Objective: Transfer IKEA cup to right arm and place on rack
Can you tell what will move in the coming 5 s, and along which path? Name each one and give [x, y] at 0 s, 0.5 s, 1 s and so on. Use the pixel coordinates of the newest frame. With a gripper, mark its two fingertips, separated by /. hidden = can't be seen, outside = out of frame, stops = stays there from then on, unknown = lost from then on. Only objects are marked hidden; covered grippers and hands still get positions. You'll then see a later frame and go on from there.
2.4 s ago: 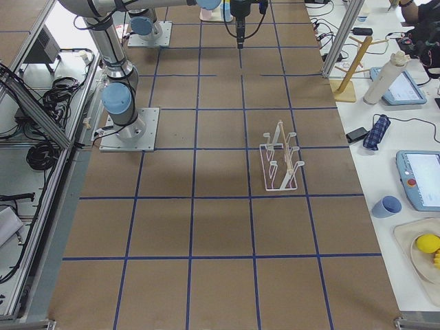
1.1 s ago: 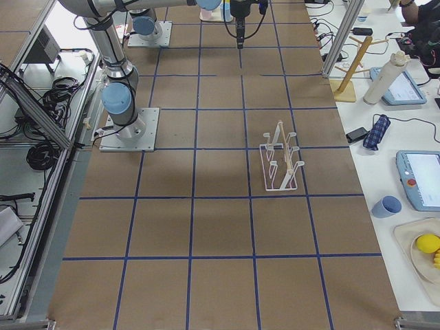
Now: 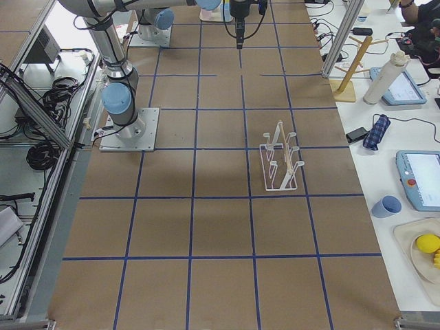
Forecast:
black gripper: [239, 49]/[239, 43] [239, 49]/[239, 43] [239, 49]/[239, 43] [239, 49]/[239, 43] [239, 49]/[239, 43] [239, 49]/[239, 43] [239, 49]/[239, 43] [238, 50]/[238, 44] [237, 51]/[237, 45] [234, 51]/[235, 44] [229, 51]/[230, 42]

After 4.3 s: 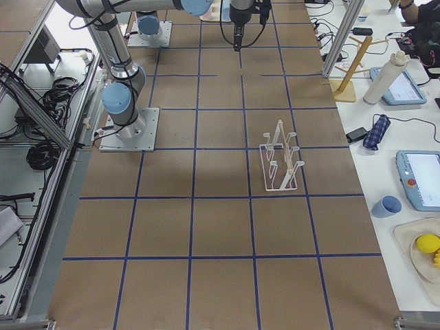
black gripper: [236, 52]/[236, 45] [232, 51]/[232, 43] [226, 50]/[227, 40] [219, 38]/[220, 28] [215, 30]/[217, 20] [213, 25]/[215, 15] [214, 22]/[215, 13] [214, 21]/[216, 11] [215, 21]/[217, 12] [216, 21]/[217, 13] [219, 26]/[220, 19]

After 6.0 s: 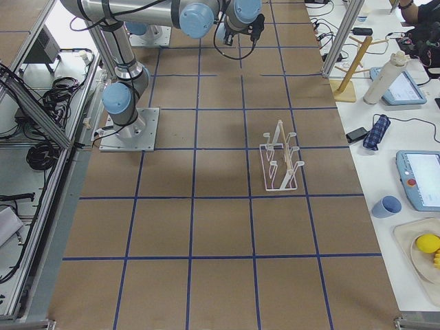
light blue cup: [224, 32] [238, 65] [253, 97] [265, 125] [267, 131] [267, 132] [267, 134] [266, 136] [265, 139] [263, 142] [263, 142]
black gripper: [226, 44]/[227, 36] [241, 70]/[241, 62] [255, 100]/[255, 91] [267, 126]/[267, 117] [270, 132]/[269, 123] [270, 134]/[269, 125] [270, 136]/[269, 126] [265, 129]/[264, 119] [256, 116]/[256, 107] [248, 103]/[248, 94] [243, 84]/[243, 76]

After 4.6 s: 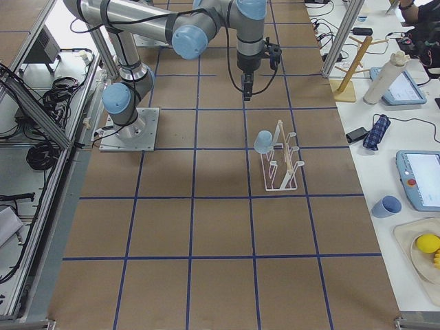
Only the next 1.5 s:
black gripper: [247, 101]/[247, 93] [242, 81]/[242, 74] [238, 62]/[238, 55] [233, 42]/[233, 36]

